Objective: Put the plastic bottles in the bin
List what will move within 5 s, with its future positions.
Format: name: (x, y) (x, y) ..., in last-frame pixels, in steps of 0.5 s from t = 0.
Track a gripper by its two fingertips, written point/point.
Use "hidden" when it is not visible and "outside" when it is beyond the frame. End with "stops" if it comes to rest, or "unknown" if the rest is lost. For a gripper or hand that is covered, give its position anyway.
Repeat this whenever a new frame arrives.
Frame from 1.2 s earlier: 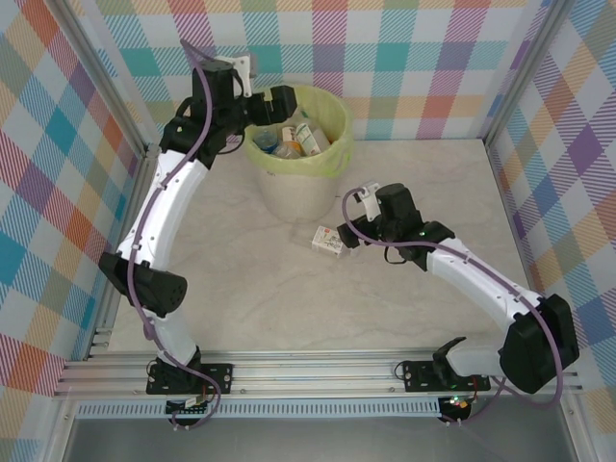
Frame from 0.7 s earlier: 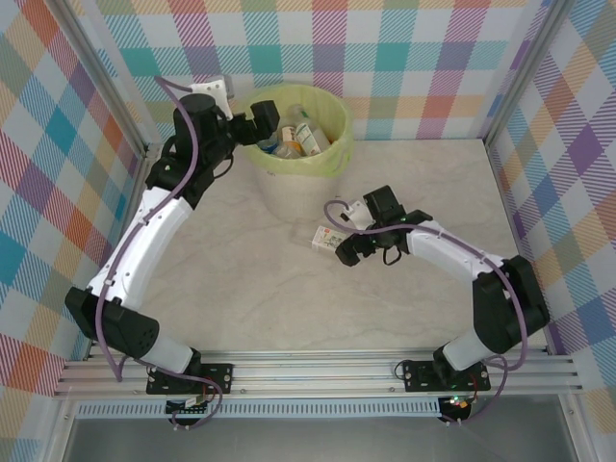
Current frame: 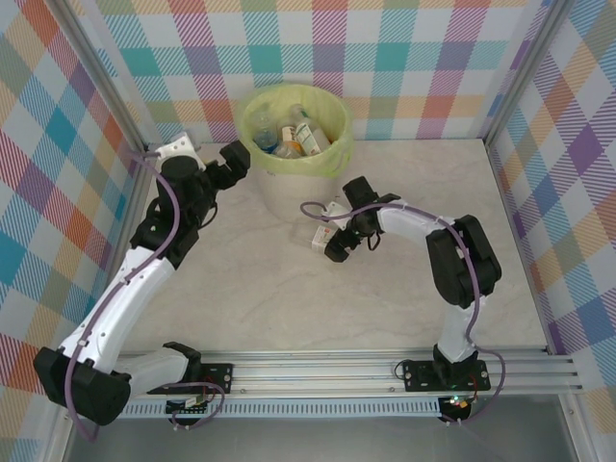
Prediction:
clear plastic bottle with white label: (333, 243) (325, 238) (317, 234) (310, 193) (304, 129) (301, 84) (317, 117) stops
robot's left gripper: (197, 162)/(228, 142) (191, 200)/(218, 178) (182, 211)/(206, 186) (179, 217)/(202, 191) (173, 226)/(194, 199) (167, 236)/(187, 208) (166, 240)/(185, 212) (144, 249)/(170, 221) (169, 241)/(202, 229) (182, 235)/(214, 226) (179, 234)/(211, 224)
robot's right gripper: (329, 252)/(345, 228) (318, 256)/(327, 236) (321, 255)/(330, 237) (303, 216)/(315, 195) (300, 131)/(319, 111) (293, 96)/(316, 84) (302, 112)/(337, 94) (360, 154)/(402, 140) (425, 198)/(464, 202) (414, 228)/(446, 232) (411, 223)/(443, 224)

